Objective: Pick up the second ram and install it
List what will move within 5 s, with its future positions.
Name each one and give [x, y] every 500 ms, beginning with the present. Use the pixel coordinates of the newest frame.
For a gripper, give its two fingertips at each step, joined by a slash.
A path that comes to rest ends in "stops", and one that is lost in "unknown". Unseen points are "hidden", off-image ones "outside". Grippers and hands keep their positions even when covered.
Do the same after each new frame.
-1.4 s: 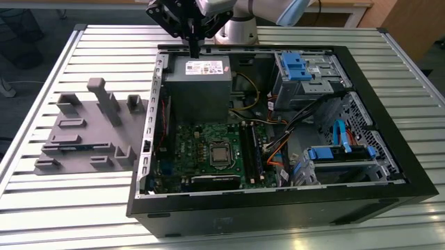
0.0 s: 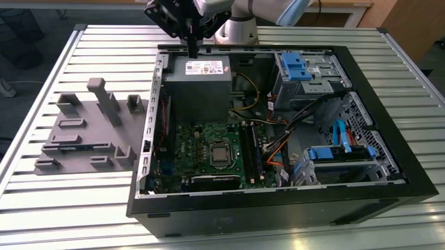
gripper: [193, 56]/[193, 56] [192, 56]/[192, 56] [192, 56]/[191, 56] [191, 56]/[191, 56] [190, 57]/[190, 57] [189, 57]/[188, 57] [187, 57]/[187, 57] [185, 57]/[185, 57] [184, 57]/[183, 57] [182, 57]/[182, 57] [180, 57]/[180, 57]

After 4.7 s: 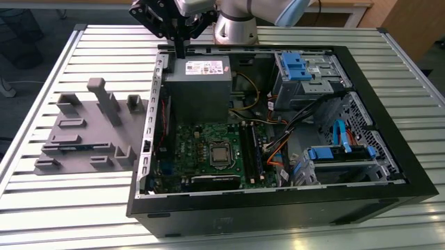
gripper: [181, 57]/[181, 57] [179, 57]/[179, 57] [178, 57]/[177, 57] [176, 57]/[176, 57] [174, 57]/[174, 57] [173, 57]/[172, 57] [171, 57]/[170, 57] [169, 57]/[168, 57] [166, 57]/[166, 57] [164, 57]/[164, 57] [162, 57]/[162, 57]

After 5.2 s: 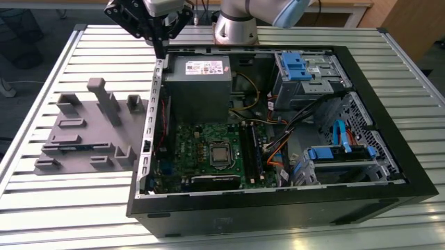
gripper: [162, 57]/[161, 57] [160, 57]/[160, 57] [158, 57]/[158, 57] [156, 57]/[156, 57] [154, 57]/[154, 57] [152, 57]/[152, 57] [150, 57]/[150, 57] [148, 57]/[148, 57] [146, 57]/[146, 57] [144, 58]/[144, 58] [143, 58]/[142, 58]

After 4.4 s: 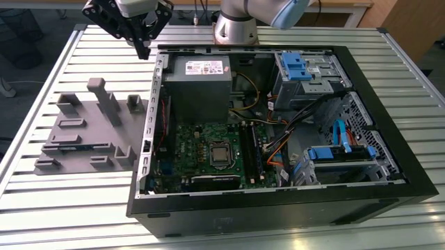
gripper: [145, 58]/[144, 58] [143, 58]/[143, 58] [141, 58]/[141, 58] [139, 58]/[139, 58] [137, 58]/[137, 58] [136, 58]/[135, 58] [134, 58]/[134, 58] [132, 58]/[132, 58] [131, 58]/[130, 58] stops

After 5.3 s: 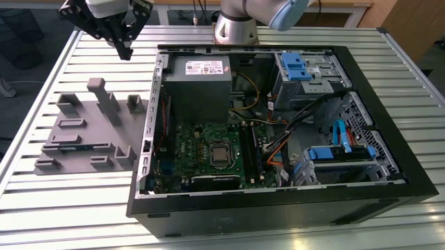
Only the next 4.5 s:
gripper: [127, 58]/[126, 58] [125, 58]/[125, 58] [123, 58]/[123, 58] [121, 58]/[121, 58] [119, 58]/[118, 58] [116, 58]/[116, 58] [114, 58]/[113, 58] [112, 58]/[112, 58] [110, 59]/[109, 59] [107, 59]/[107, 59]

